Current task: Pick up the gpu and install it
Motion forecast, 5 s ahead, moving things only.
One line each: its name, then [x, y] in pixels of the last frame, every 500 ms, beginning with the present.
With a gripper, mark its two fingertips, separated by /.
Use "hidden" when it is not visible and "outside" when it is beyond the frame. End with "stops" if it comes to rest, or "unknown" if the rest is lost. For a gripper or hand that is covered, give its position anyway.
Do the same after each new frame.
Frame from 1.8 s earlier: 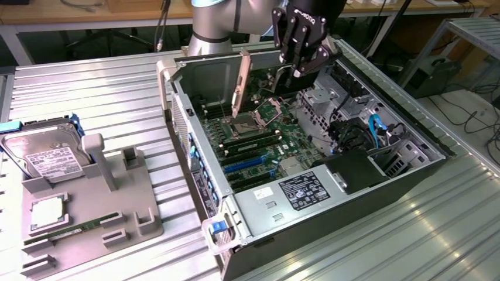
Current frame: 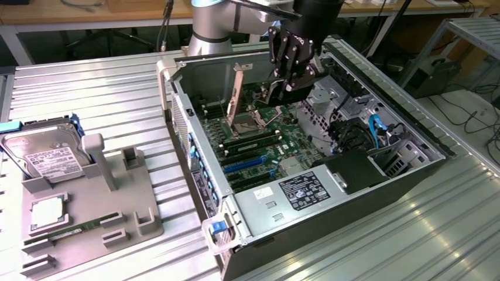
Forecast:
black graphics card with metal bracket: [271, 91] [270, 93] [269, 95] [267, 97] [265, 101] [263, 105] [260, 109] [259, 114] [260, 120] [259, 125] [258, 129]
gripper: [279, 90]/[284, 97] [279, 90]/[284, 96] [278, 92]/[282, 98] [273, 96]/[277, 102] [270, 100]/[274, 107] [269, 103]/[273, 109] [267, 105]/[271, 112] [266, 110]/[270, 116] [268, 117]/[272, 124] [266, 121]/[271, 128] [264, 127]/[268, 133]

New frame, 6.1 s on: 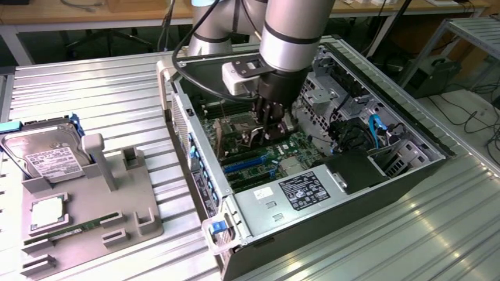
black graphics card with metal bracket: [254, 138] [253, 140] [251, 142] [250, 144] [249, 146] [248, 149] [248, 150] [247, 151] stops
gripper: [261, 135]/[265, 141] [260, 136]/[264, 143] [259, 138]/[263, 144] [257, 140]/[261, 147] [256, 143]/[260, 150] [256, 145]/[259, 151] [255, 145]/[259, 152] [254, 148]/[258, 154] [253, 149]/[257, 155] [252, 150]/[256, 157] [251, 153]/[255, 159]

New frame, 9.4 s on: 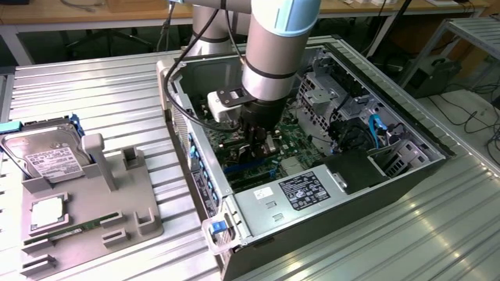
gripper: [249, 151]/[252, 158] [249, 151]/[252, 158] [249, 152]/[253, 159] [249, 152]/[252, 159] [248, 155]/[252, 162] [248, 156]/[251, 163] [248, 158]/[251, 164] [247, 156]/[252, 165] [249, 147]/[254, 156] [251, 140]/[256, 149] [252, 143]/[254, 146]

